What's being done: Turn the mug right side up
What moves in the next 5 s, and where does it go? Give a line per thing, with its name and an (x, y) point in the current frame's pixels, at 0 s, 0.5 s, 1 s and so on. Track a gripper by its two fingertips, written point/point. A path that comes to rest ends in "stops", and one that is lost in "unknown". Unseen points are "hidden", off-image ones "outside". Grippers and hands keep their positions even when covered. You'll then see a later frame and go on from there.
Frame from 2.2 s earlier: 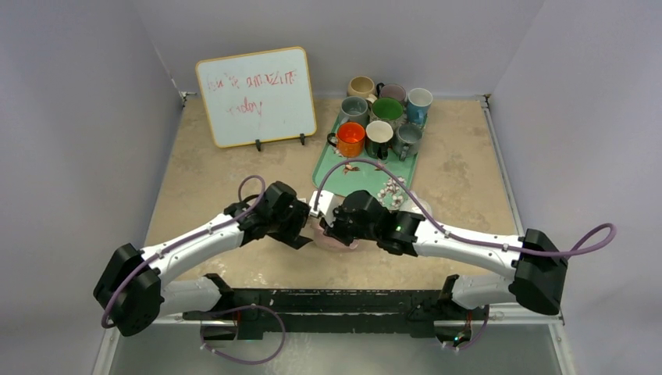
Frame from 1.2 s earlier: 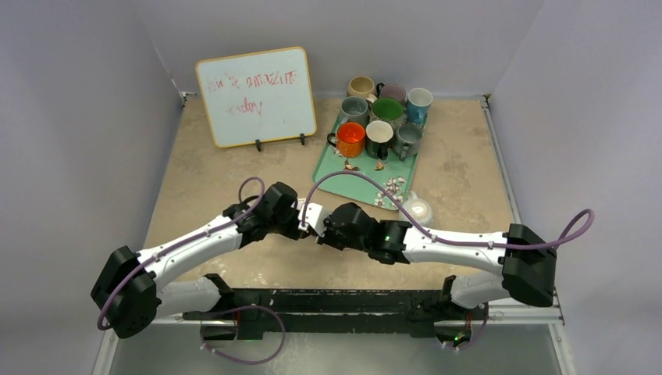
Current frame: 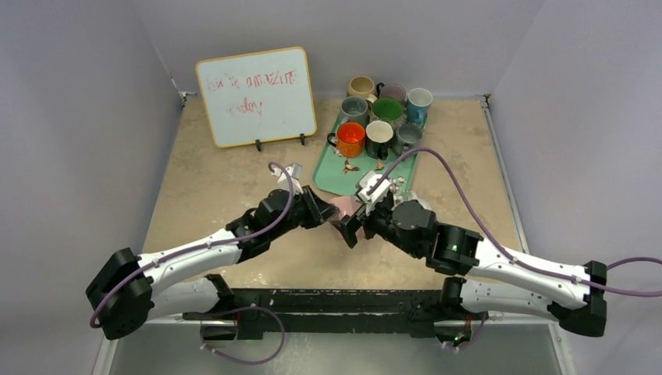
pink mug: (343, 210) (341, 192) (346, 174) (338, 166) (337, 164) (332, 167) (328, 171) (328, 173) (330, 176) stops
robot's left gripper: (334, 208)/(337, 207) (336, 192)/(339, 193) (341, 175)/(345, 177) (336, 168)/(339, 170) (334, 166)/(339, 169) (332, 171)/(337, 173) (333, 175)/(334, 175) (325, 168)/(331, 169) (284, 152)/(299, 147) (218, 157)/(240, 141) (258, 177)/(268, 168)
robot's right gripper: (332, 220)/(357, 194) (346, 214)/(373, 189) (352, 216)/(379, 191) (354, 218)/(381, 193) (353, 218)/(380, 194) (351, 219)/(378, 194) (351, 219)/(378, 194) (348, 216)/(375, 192) (342, 212)/(355, 192) (330, 210)/(337, 193) (330, 180)/(346, 168)

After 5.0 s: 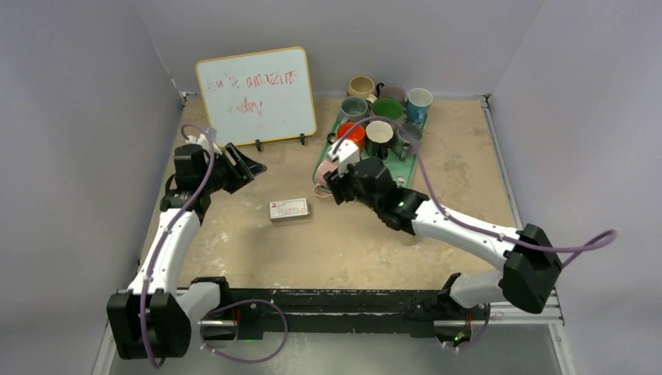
pink mug: (332, 176) (332, 177) (333, 178) (336, 176) (339, 174) (340, 173) (342, 173) (351, 175) (352, 172) (346, 163) (343, 159)
robot's left gripper: (254, 176)/(265, 167) (298, 185)/(306, 179) (305, 187)/(314, 181) (309, 187)/(319, 181) (315, 182)/(322, 176) (322, 181)/(327, 176) (325, 178)/(327, 176) (334, 175)/(337, 176) (345, 178)/(348, 181) (332, 167)/(335, 169) (327, 169)/(333, 172)
robot's right gripper: (328, 184)/(343, 171) (337, 186)/(351, 177) (327, 180)/(342, 167) (333, 170)/(344, 163) (334, 169)/(344, 162) (334, 167)/(343, 161) (333, 169)/(346, 160) (347, 154)/(373, 143) (362, 149)/(391, 140) stops

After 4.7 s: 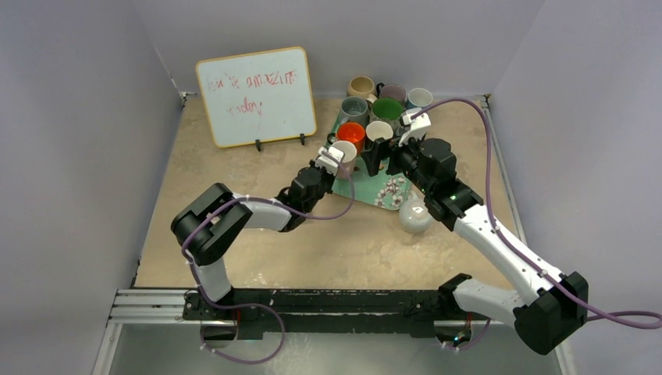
round white mug: (416, 214) (416, 214) (416, 214) (416, 214) (415, 215) (414, 216) (405, 226) (396, 238) (387, 249) stops
robot's left gripper: (330, 165)/(334, 166) (323, 171)/(332, 175) (304, 165)/(332, 174) (272, 169)/(301, 177) (260, 176)/(290, 187) (257, 175)/(288, 186) (256, 174)/(287, 186) (254, 173)/(285, 185) (246, 170)/(279, 181) stops
robot's right gripper: (363, 152)/(392, 142) (362, 153)/(391, 144) (370, 159)/(400, 157) (393, 172)/(424, 178) (399, 182)/(429, 190) (396, 192)/(424, 198) (393, 202)/(413, 204) (384, 220)/(402, 220) (362, 231)/(377, 228) (366, 224)/(377, 219) (368, 233)/(378, 228)

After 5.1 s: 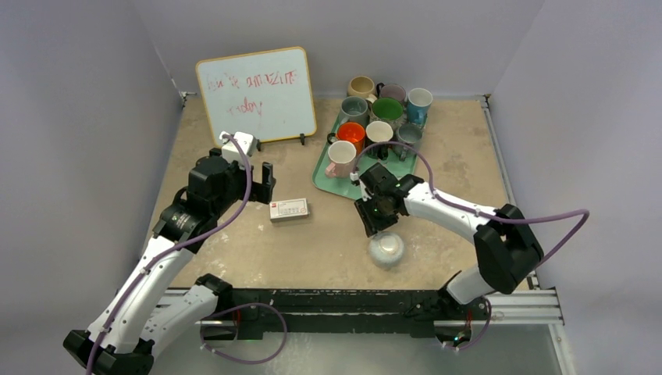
round white mug: (387, 249) (386, 249) (384, 247) (370, 241) (357, 233) (347, 224) (344, 221) (335, 221) (331, 224) (339, 229) (340, 230)
robot's left gripper: (241, 169)/(274, 180) (238, 169)/(272, 178) (229, 170)/(264, 177) (229, 170)/(265, 177) (231, 170)/(266, 177) (231, 170)/(266, 177) (235, 175)/(269, 174) (253, 189)/(280, 176) (260, 189)/(283, 174) (259, 189)/(282, 174) (270, 199)/(288, 181)
robot's right gripper: (368, 234)/(378, 229) (367, 235)/(374, 231) (366, 236)/(370, 233) (352, 223)/(356, 220) (346, 216)/(349, 213) (341, 211)/(344, 209) (339, 210)/(342, 207) (332, 210)/(335, 206) (327, 214)/(330, 210) (339, 221)/(342, 217) (334, 222)/(337, 218)

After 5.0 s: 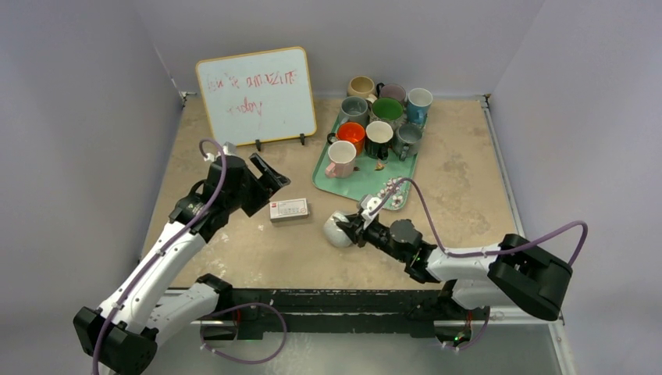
round white mug: (340, 230) (337, 230) (334, 230) (332, 231) (332, 231) (335, 228) (334, 220) (338, 214) (354, 205) (374, 192) (383, 190)
robot's left gripper: (269, 198)/(288, 180) (271, 201)/(288, 182) (284, 201)/(298, 183) (314, 213)/(324, 198) (321, 223)/(329, 212) (331, 221)/(333, 218) (327, 219)/(329, 217) (344, 209)/(346, 209) (361, 209)/(363, 211) (382, 195)/(383, 197) (389, 197)/(390, 199)
robot's right gripper: (336, 221)/(339, 218) (332, 226)/(337, 219) (333, 223)/(335, 221) (329, 224)/(331, 221) (328, 226)/(330, 223) (328, 228)/(331, 224) (342, 212)/(356, 197) (351, 215)/(378, 195) (367, 206)/(396, 189) (375, 203)/(405, 187) (379, 205)/(408, 189)

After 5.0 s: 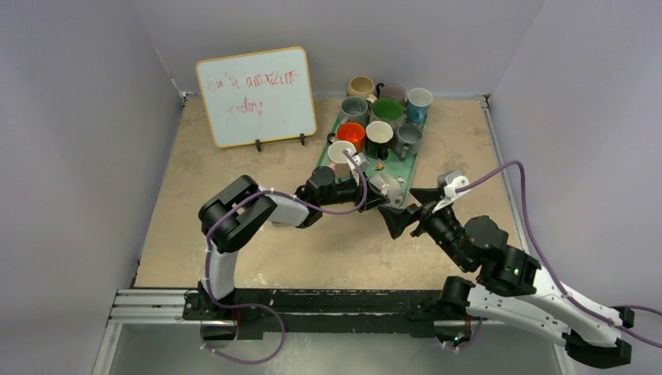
round white mug: (384, 191) (381, 188) (378, 187) (374, 184) (373, 182) (372, 182) (371, 182) (372, 183) (376, 179) stops
robot's left gripper: (389, 197)/(390, 199) (385, 198)/(387, 201) (380, 198)/(383, 203) (378, 196)/(380, 199) (377, 194)/(380, 199) (376, 196)/(380, 202) (373, 196)/(379, 206) (369, 202)/(375, 211) (367, 198)/(373, 205) (374, 189)/(379, 194) (364, 173)/(377, 184)
robot's right gripper: (378, 204)/(408, 188) (378, 207)/(407, 191) (376, 207)/(405, 191) (373, 207)/(402, 191) (371, 206)/(400, 190) (369, 207)/(399, 191) (368, 208)/(396, 192) stops

